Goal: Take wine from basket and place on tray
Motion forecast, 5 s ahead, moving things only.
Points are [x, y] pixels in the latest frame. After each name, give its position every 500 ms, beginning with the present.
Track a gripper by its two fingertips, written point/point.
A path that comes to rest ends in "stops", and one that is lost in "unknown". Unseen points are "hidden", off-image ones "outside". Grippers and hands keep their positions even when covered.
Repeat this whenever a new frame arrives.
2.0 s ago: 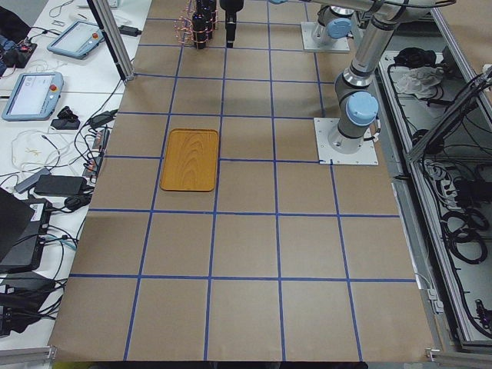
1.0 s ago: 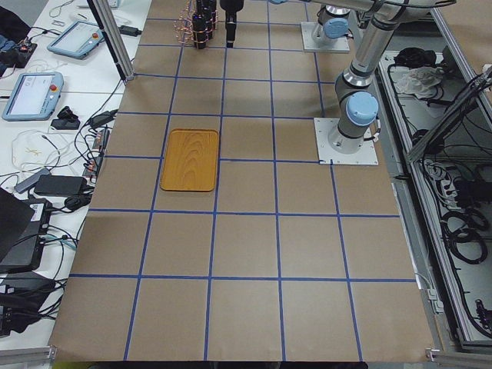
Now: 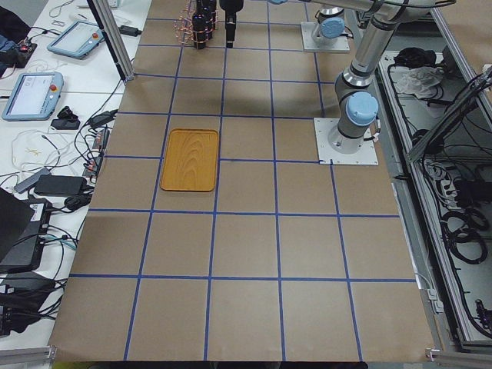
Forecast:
dark wine bottle: [205, 18] [205, 18] [205, 18] [208, 13] [211, 8] [215, 5] [227, 22] [229, 42] [232, 62] [233, 68] [233, 68]

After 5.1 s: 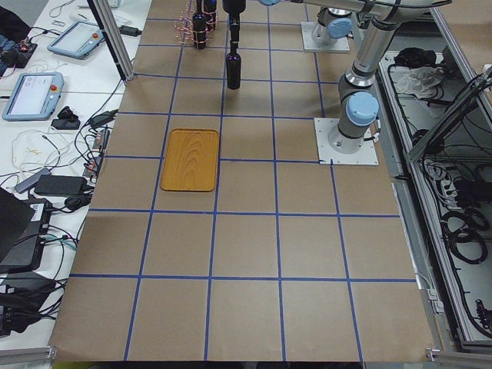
dark wine bottle: [233, 68] [233, 68] [233, 68] [233, 67] [232, 67] [226, 71] [212, 87] [197, 117] [195, 132] [193, 142] [190, 144]
right gripper: [234, 44]/[234, 40] [235, 46]/[235, 42] [236, 49]/[236, 45] [235, 49]/[235, 45] [234, 49]/[234, 45] [227, 52]/[227, 49] [213, 68]/[213, 65] [197, 98]/[197, 95] [195, 115]/[195, 111] [193, 126]/[193, 121] [192, 128]/[192, 123]

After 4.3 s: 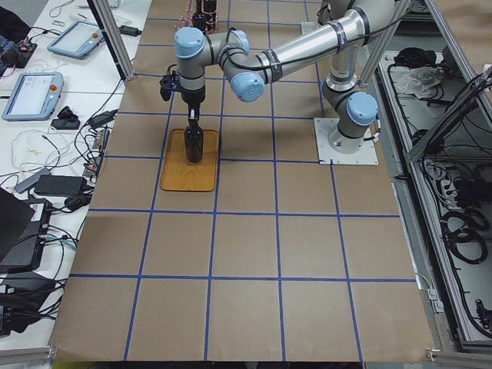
right gripper: [193, 125]/[193, 121] [192, 127]/[193, 122] [192, 129]/[192, 123] [193, 123]/[193, 117] [206, 99]/[206, 94] [221, 71]/[222, 67] [236, 44]/[237, 40] [240, 37]/[242, 33] [241, 37]/[242, 33] stops

